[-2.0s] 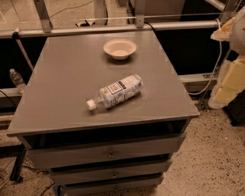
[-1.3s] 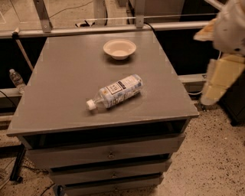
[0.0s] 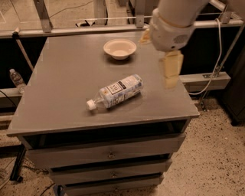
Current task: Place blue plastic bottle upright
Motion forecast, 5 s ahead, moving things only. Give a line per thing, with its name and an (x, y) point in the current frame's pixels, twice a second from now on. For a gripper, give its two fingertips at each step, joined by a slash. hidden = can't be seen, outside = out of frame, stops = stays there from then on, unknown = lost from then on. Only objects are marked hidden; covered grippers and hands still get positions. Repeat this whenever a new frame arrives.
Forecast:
clear plastic bottle with blue label: (117, 92) (117, 92) (117, 92) (117, 92) (117, 92) (117, 92) (117, 92) (120, 91) (123, 82) (124, 70) (123, 68)
robot gripper with yellow fingers: (170, 88)/(140, 42) (152, 91)/(119, 50) (137, 94)/(103, 56) (129, 99)/(98, 61) (123, 107)/(96, 70) (122, 109)/(98, 75) (118, 108)/(108, 88) (119, 105)/(110, 86) (123, 98)/(113, 78) (121, 82)/(113, 63) (119, 80)/(112, 61)

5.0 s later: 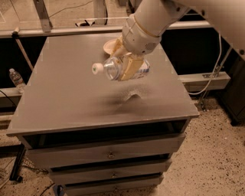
clear plastic bottle with blue label: (123, 68) (123, 65) (123, 62) (122, 59) (121, 57) (122, 59) (123, 61) (125, 64) (126, 66) stops
robot gripper with yellow fingers: (119, 80)/(112, 61) (118, 75)/(112, 56) (118, 71)/(112, 50) (117, 68)/(113, 47) (115, 65)/(114, 46) (115, 65)/(118, 47) (117, 66)/(121, 50) (119, 68)/(123, 52) (121, 69)/(125, 55) (120, 69)/(124, 55) (118, 69)/(123, 54)

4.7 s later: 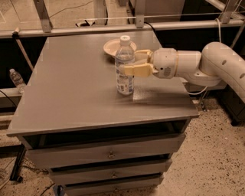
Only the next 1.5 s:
robot gripper with yellow fingers: (119, 69)/(123, 55) (118, 69)/(122, 54) (124, 72)/(131, 49) (135, 75)/(144, 43)

